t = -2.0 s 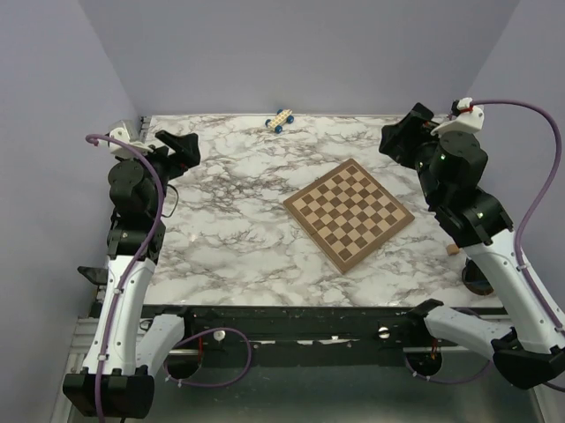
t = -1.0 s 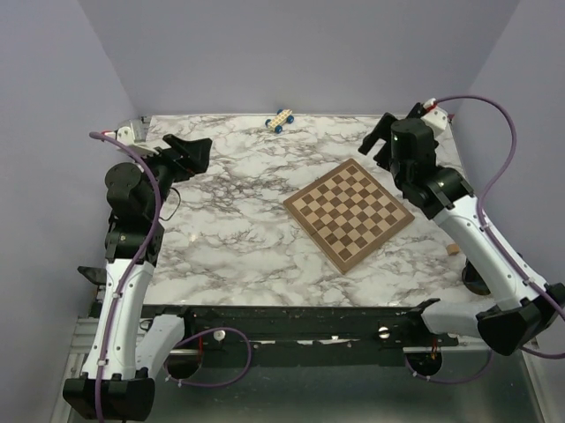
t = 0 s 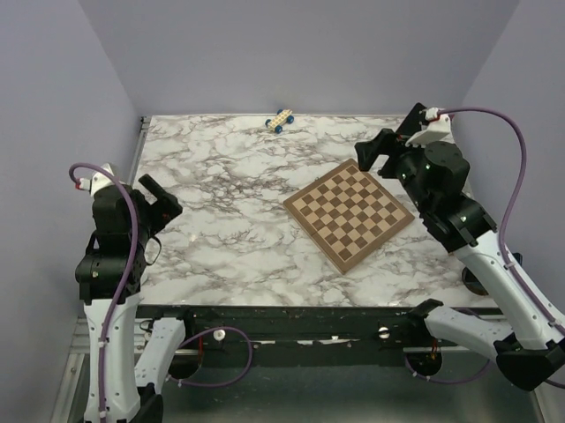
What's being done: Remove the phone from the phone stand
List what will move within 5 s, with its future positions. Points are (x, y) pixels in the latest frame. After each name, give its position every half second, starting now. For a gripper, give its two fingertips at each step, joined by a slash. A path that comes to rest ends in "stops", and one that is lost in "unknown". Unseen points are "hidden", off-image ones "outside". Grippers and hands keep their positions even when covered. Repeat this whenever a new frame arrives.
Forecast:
robot's left gripper: (144, 218)/(172, 197) (98, 262)/(128, 236) (74, 278)/(98, 249) (78, 281)/(95, 250) (88, 293)/(101, 262) (93, 295)/(102, 265) (94, 294)/(101, 266) (95, 292)/(100, 268) (96, 290)/(100, 271) stops
robot's right gripper: (357, 144)/(389, 146) (351, 152)/(385, 152) (343, 155)/(376, 154) (339, 157)/(373, 156) stops

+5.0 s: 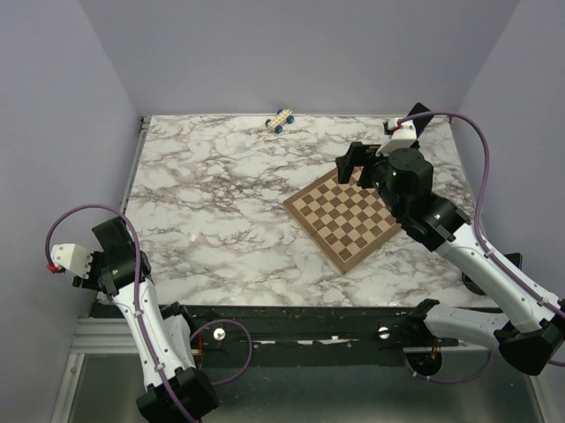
black phone: hidden hidden hidden hidden hidden (191, 197) (241, 212) (255, 220) (257, 223) (255, 214) (273, 180)
robot's left gripper: (97, 287)/(100, 276) (98, 280)/(100, 274) (99, 275)/(99, 272) (101, 272)/(101, 271) (104, 261)/(105, 259) (158, 207)/(159, 206) (224, 203)/(224, 204) (240, 213)/(241, 213) (242, 214)/(243, 215) (221, 200)/(237, 203) (181, 211)/(205, 202)
robot's right gripper: (338, 158)/(371, 157) (338, 158)/(371, 157) (338, 158)/(371, 157) (337, 158)/(370, 157) (336, 159)/(369, 157) (331, 162)/(364, 159) (281, 203)/(301, 193) (272, 229)/(276, 222) (271, 232)/(272, 230) (268, 228)/(268, 228) (278, 194)/(278, 194)

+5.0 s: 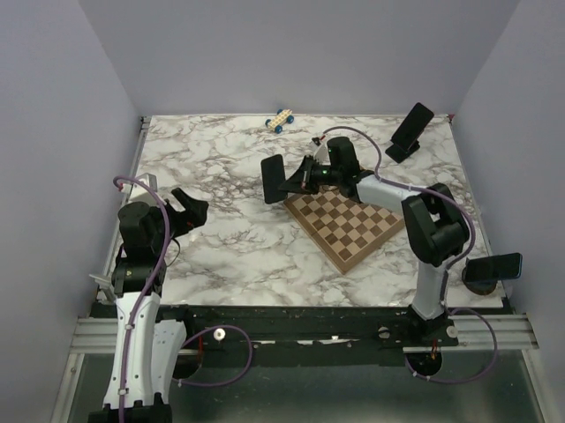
black phone: (274, 179) (276, 161) stops
robot's left gripper: (181, 211)/(206, 202) (180, 212)/(205, 203) (180, 211)/(204, 203) (179, 211)/(204, 203) (182, 211)/(206, 203) (225, 200)/(246, 198) (235, 138)/(259, 141) (243, 157)/(265, 162) (239, 154)/(258, 158) (241, 154)/(257, 157) (244, 153)/(258, 156)
robot's right gripper: (280, 189)/(280, 189) (280, 167)/(280, 167) (280, 168)/(281, 169) (278, 161)/(288, 169) (299, 166)/(322, 173) (351, 169)/(377, 177) (405, 153)/(426, 172) (431, 113)/(448, 133) (419, 122)/(433, 134) (419, 115)/(431, 125) (419, 114)/(428, 123)

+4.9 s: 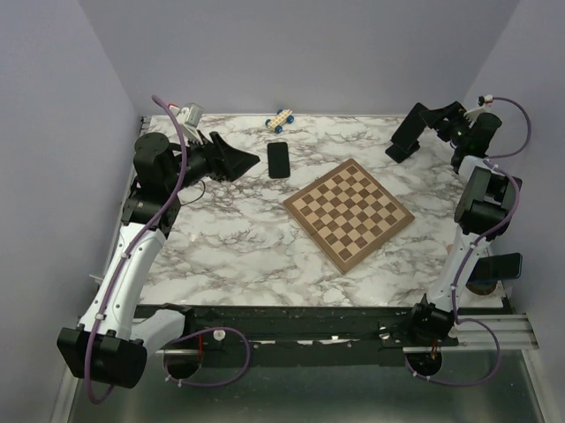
purple-edged phone: (412, 125) (412, 125) (412, 125) (411, 124) (417, 120) (396, 114) (342, 113) (314, 144) (306, 154) (300, 158) (296, 156)
robot's right gripper: (420, 113)/(430, 122) (419, 114)/(426, 121) (419, 113)/(424, 118) (420, 116)/(422, 118) (423, 120)/(424, 121) (431, 109)/(432, 111) (345, 96)/(347, 97) (315, 137)/(318, 138) (305, 143)/(307, 143) (297, 145)/(299, 146) (292, 142)/(293, 143)

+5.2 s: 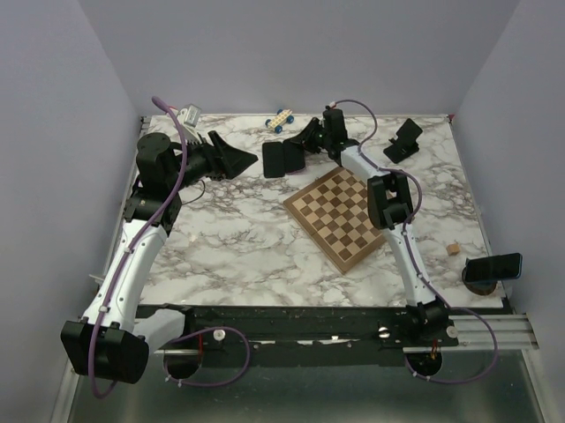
robot's left gripper: (242, 155)/(256, 155) (242, 155)/(256, 155) (243, 156)/(257, 156) (252, 161)/(266, 162) (264, 168)/(278, 171) (270, 171)/(284, 175) (271, 172)/(286, 177) (272, 176)/(288, 181) (274, 177)/(290, 183) stops
robot's right gripper: (289, 142)/(294, 146) (294, 138)/(315, 148) (362, 144)/(389, 150) (458, 171)/(481, 196) (487, 203)/(500, 237) (496, 239)/(498, 273) (507, 247)/(505, 280) (509, 245)/(506, 278) (507, 250)/(506, 282) (509, 248)/(510, 281) (506, 253)/(507, 285)

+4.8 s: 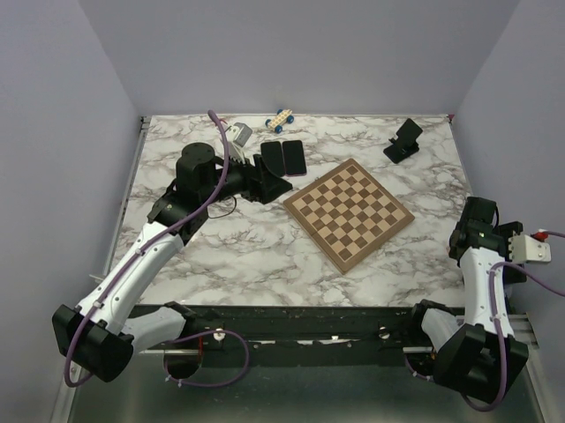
blue-edged phone: (498, 271) (499, 271) (499, 271) (498, 271) (497, 268) (510, 258) (453, 213) (352, 180) (283, 151) (265, 158) (255, 163)
robot's left gripper: (276, 178)/(292, 185) (276, 179)/(292, 185) (276, 179)/(292, 185) (276, 179)/(292, 185) (276, 179)/(292, 186) (275, 178)/(291, 185) (272, 176)/(288, 184) (266, 174)/(284, 181) (235, 162)/(257, 166) (209, 155)/(232, 153) (210, 155)/(233, 153)
robot's right gripper: (508, 249)/(509, 282) (508, 257)/(509, 289) (507, 256)/(509, 287) (504, 259)/(506, 288) (504, 260)/(506, 285) (511, 247)/(515, 274) (496, 194)/(510, 220) (342, 167)/(362, 174) (266, 141)/(286, 144) (243, 159)/(262, 160) (240, 156)/(259, 157)

